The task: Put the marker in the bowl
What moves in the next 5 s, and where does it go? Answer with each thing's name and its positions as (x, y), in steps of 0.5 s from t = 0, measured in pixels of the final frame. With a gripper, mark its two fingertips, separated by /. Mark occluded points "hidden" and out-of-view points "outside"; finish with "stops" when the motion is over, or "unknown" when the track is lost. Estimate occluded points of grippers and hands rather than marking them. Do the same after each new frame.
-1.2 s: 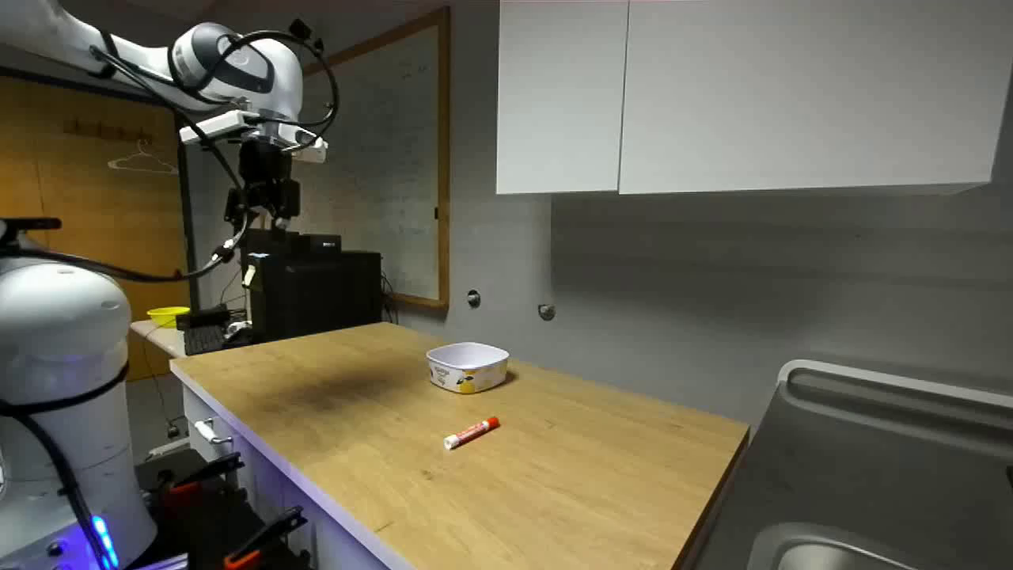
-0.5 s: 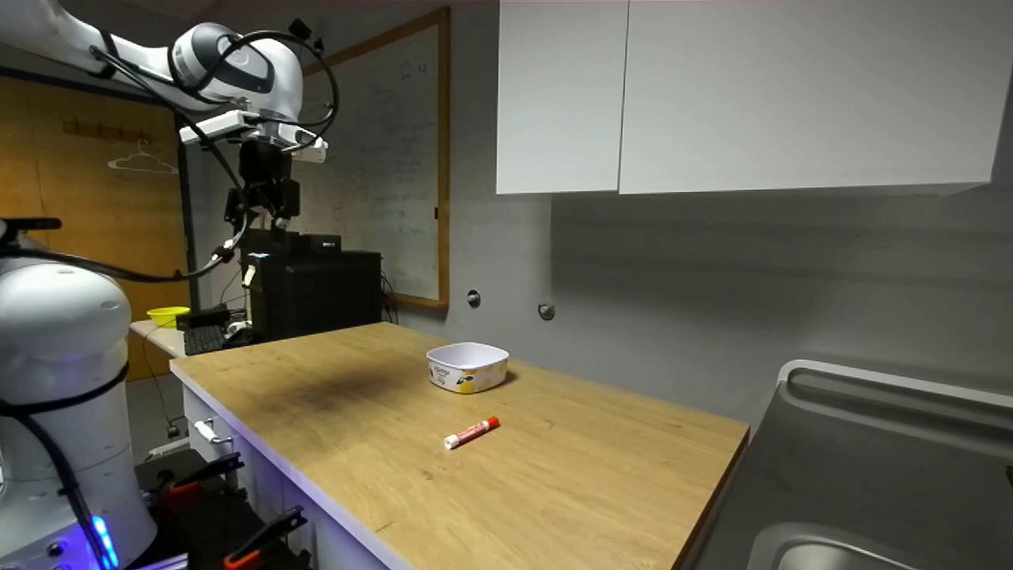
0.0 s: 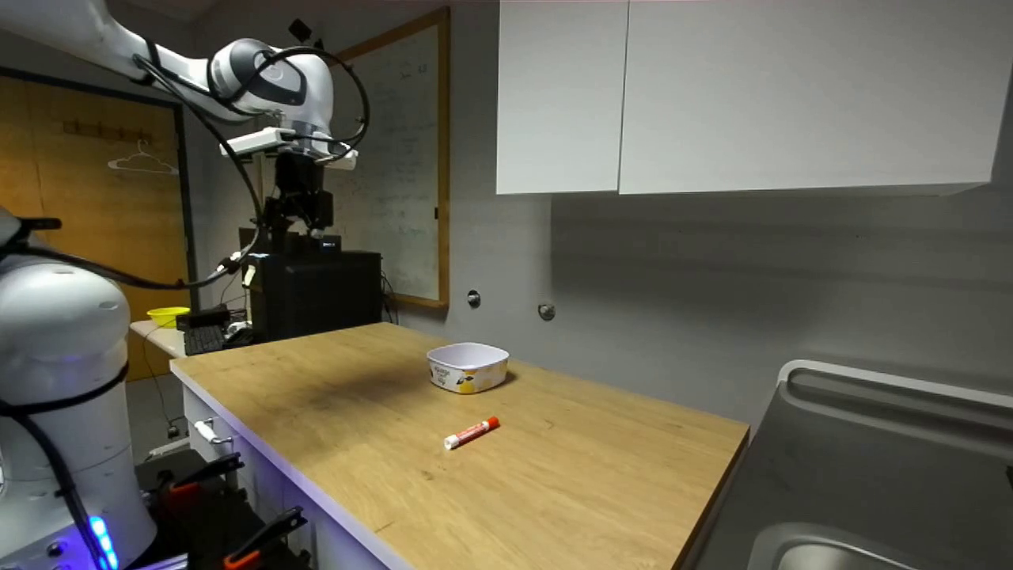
gripper: (313, 251)/(279, 253) (388, 287)/(356, 283) (441, 316)/(410, 307) (459, 351)/(429, 339) (475, 376)/(444, 361) (480, 378)/(448, 364) (490, 409)/(456, 392) (500, 423)/(468, 403) (493, 443)/(462, 420) (483, 448)/(462, 433) (474, 441)/(467, 436)

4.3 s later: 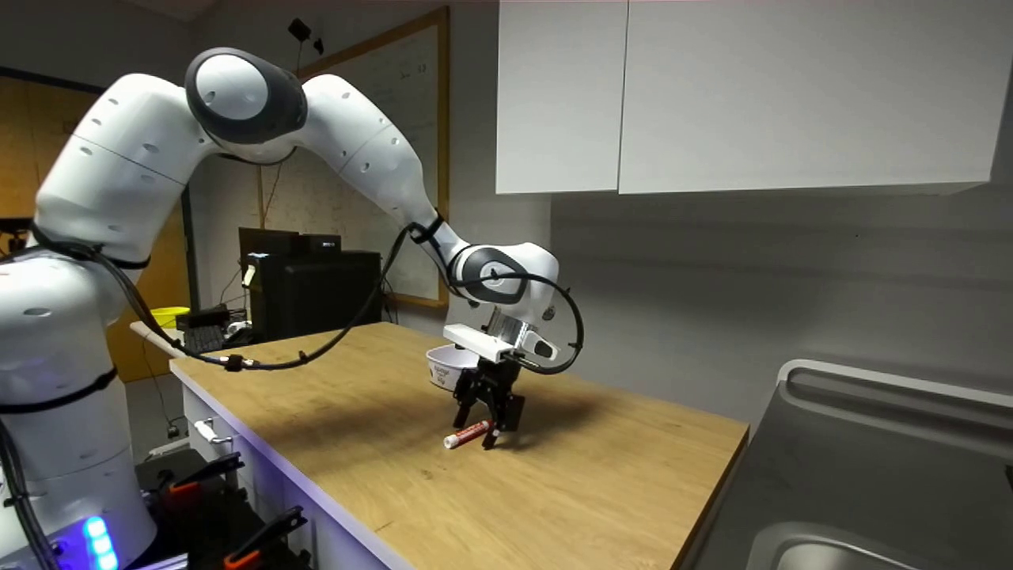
red and white marker: (472, 432) (468, 429) (465, 425) (457, 403) (443, 344) (412, 309) (415, 294) (430, 312) (445, 329) (450, 336) (451, 337)
gripper: (488, 449)/(459, 428) (476, 444)/(465, 436) (473, 440)/(466, 436) (461, 414)/(454, 410) (445, 349)/(438, 347) (413, 308)/(407, 307) (419, 289)/(413, 289) (445, 298)/(439, 299) (450, 329)/(444, 329) stops

